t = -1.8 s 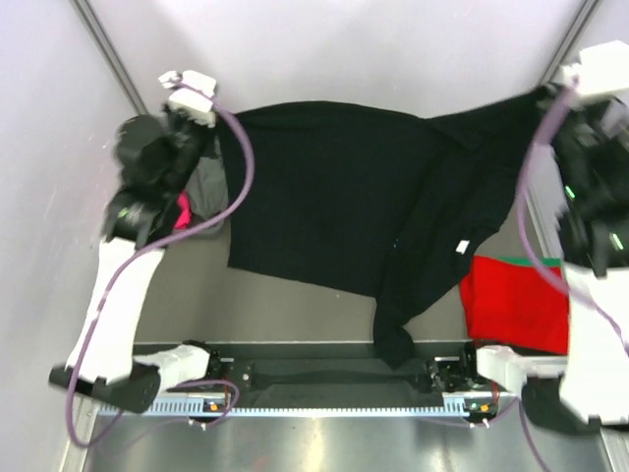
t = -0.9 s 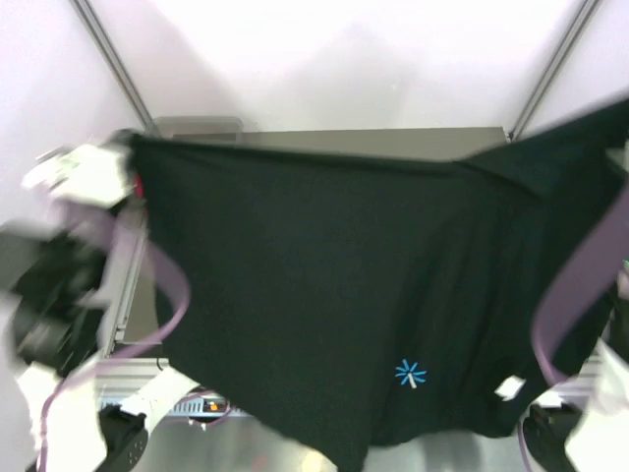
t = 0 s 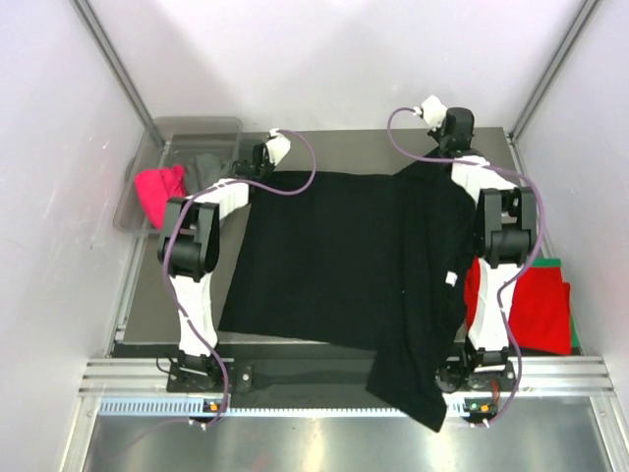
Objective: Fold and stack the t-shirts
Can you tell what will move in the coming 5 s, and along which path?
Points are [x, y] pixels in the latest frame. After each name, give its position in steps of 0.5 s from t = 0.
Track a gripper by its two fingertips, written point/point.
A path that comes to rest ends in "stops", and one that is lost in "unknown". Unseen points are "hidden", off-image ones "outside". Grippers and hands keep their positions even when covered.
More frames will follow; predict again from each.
black t-shirt: [356, 269] [354, 238] [353, 235] [354, 234] [356, 234] [354, 221] [357, 225] [360, 221] [360, 222] [360, 223] [360, 230]
robot's left gripper: [256, 169]/[256, 169] [256, 134]/[256, 134] [256, 125]/[256, 125] [260, 121]/[260, 121] [266, 122]/[266, 122] [261, 99]/[261, 99] [266, 119]/[266, 119] [266, 112]/[266, 112] [271, 112]/[271, 112] [270, 112]/[270, 112] [270, 138]/[270, 138]
robot's right gripper: [458, 131]/[458, 131] [461, 114]/[461, 114] [454, 133]/[454, 133] [456, 122]/[456, 122] [457, 117]/[457, 117] [456, 109]/[456, 109] [459, 123]/[459, 123] [481, 113]/[481, 113] [481, 126]/[481, 126] [487, 134]/[487, 134] [476, 141]/[476, 141]

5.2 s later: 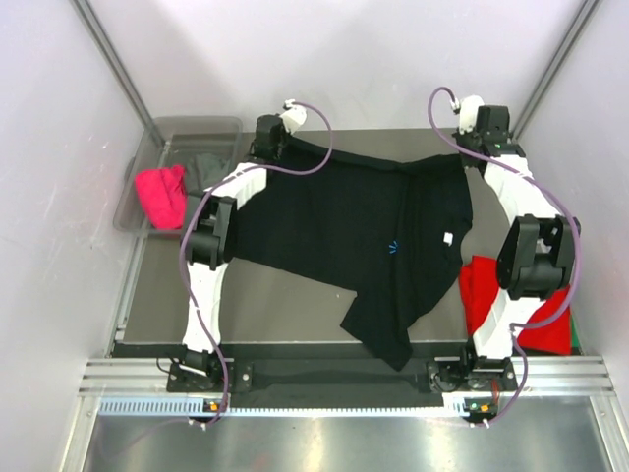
robot's left gripper: [269, 131]/[269, 131] [261, 142]/[261, 142] [251, 157]/[251, 157] [249, 171]/[249, 171] [248, 188]/[248, 188] [252, 175]/[259, 179] [269, 186]/[273, 189] [276, 197]/[280, 200] [278, 202]/[283, 205] stops
robot's right gripper: [469, 155]/[469, 155] [468, 164]/[468, 164] [464, 191]/[464, 191] [460, 209]/[460, 209] [458, 213]/[458, 213] [455, 217]/[455, 217] [453, 200]/[454, 200] [438, 213]/[446, 209] [411, 236]/[416, 231] stops

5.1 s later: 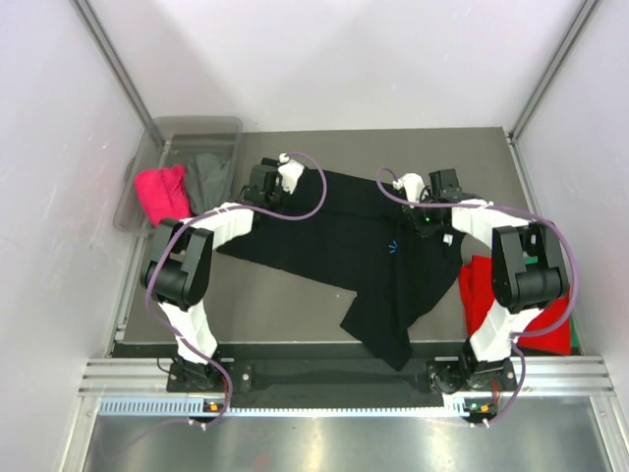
black t-shirt: [355, 242] [355, 242] [355, 242] [355, 242] [355, 242] [356, 242] [368, 231] [373, 227] stops
robot's left gripper: [281, 205]/[285, 207] [281, 206]/[285, 209] [280, 208]/[284, 210] [286, 190]/[291, 193] [285, 194]/[290, 197] [285, 198]/[290, 201] [279, 191]/[285, 194] [266, 142]/[280, 149] [249, 159]/[261, 160] [252, 162]/[265, 162] [252, 150]/[266, 150]
robot's right gripper: [414, 230]/[416, 229] [406, 220]/[406, 220] [389, 228]/[391, 225] [421, 194]/[430, 188] [460, 193]/[471, 189] [463, 197]/[463, 197] [470, 165]/[470, 165] [466, 161]/[466, 161] [463, 163]/[463, 163] stops

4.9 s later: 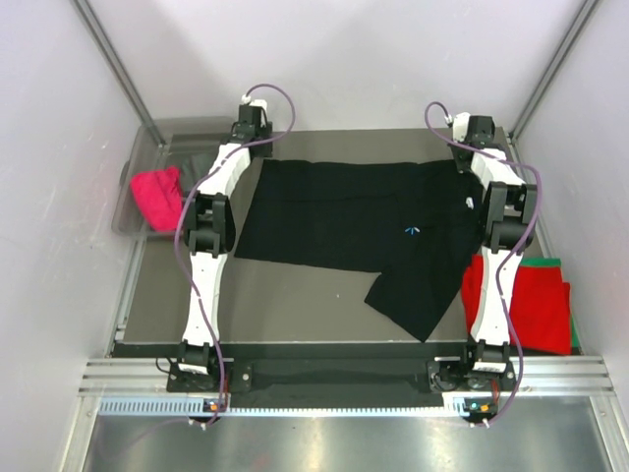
black t-shirt: [374, 226] [374, 226] [374, 226] [371, 224] [366, 216] stops
robot's left gripper: [252, 152]/[266, 152] [257, 153]/[267, 153] [260, 162]/[269, 163] [264, 162]/[264, 162] [254, 155]/[254, 155] [247, 151]/[255, 152] [262, 158]/[274, 161] [278, 227]/[285, 230] [269, 224]/[277, 227] stops
robot's right gripper: [461, 166]/[461, 166] [461, 166]/[461, 166] [461, 166]/[461, 166] [461, 163]/[461, 163] [452, 152]/[452, 152] [448, 143]/[458, 139] [458, 143]/[468, 136] [443, 212]/[447, 207] [444, 209]/[449, 204] [450, 206]/[455, 201] [452, 204]/[452, 204]

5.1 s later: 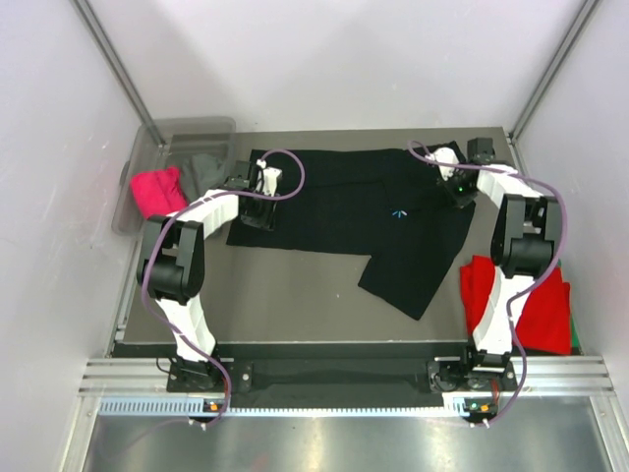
robot's left gripper: [264, 225]/[273, 228] [264, 225]/[273, 228] [264, 225]/[273, 228] [263, 230]/[271, 233] [261, 226]/[270, 230] [260, 229]/[268, 232] [259, 230]/[267, 234] [249, 234]/[260, 242] [239, 240]/[246, 248] [234, 245]/[239, 250] [237, 242]/[237, 242]
robot's right gripper: [453, 204]/[453, 204] [454, 206]/[455, 206] [447, 213]/[451, 209] [418, 262]/[420, 255] [422, 310]/[422, 301] [423, 322]/[422, 313] [418, 318]/[417, 315] [417, 296]/[417, 296] [417, 294]/[417, 294] [418, 293]/[418, 293] [431, 279]/[431, 279]

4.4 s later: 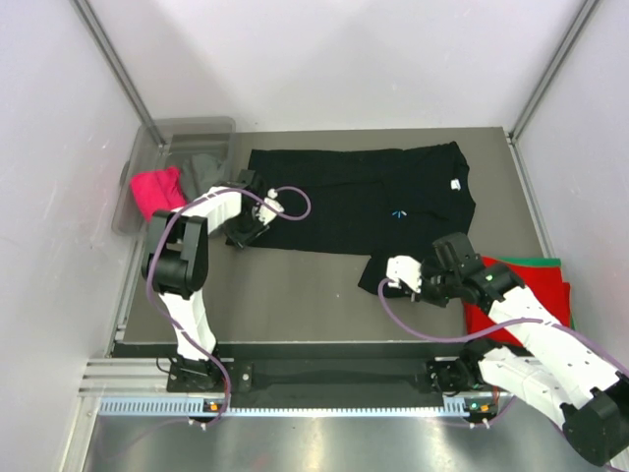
black t-shirt: [364, 211] [363, 208] [361, 204] [357, 200] [357, 200] [357, 200] [357, 197] stops
robot's left gripper: [234, 244]/[240, 251] [237, 244]/[237, 244] [235, 219]/[235, 219] [233, 222]/[236, 226] [237, 240]/[241, 245] [239, 243]/[239, 243] [239, 220]/[239, 220] [242, 208]/[243, 211] [244, 249]/[247, 257] [247, 250]/[247, 250] [242, 242]/[242, 242]
robot's right gripper: [417, 293]/[417, 293] [429, 282]/[429, 282] [442, 248]/[442, 248] [458, 219]/[458, 219] [455, 219]/[455, 219] [455, 220]/[455, 220] [464, 209]/[464, 209] [471, 181]/[471, 181] [469, 179]/[469, 179] [467, 183]/[467, 183] [474, 193]/[474, 193]

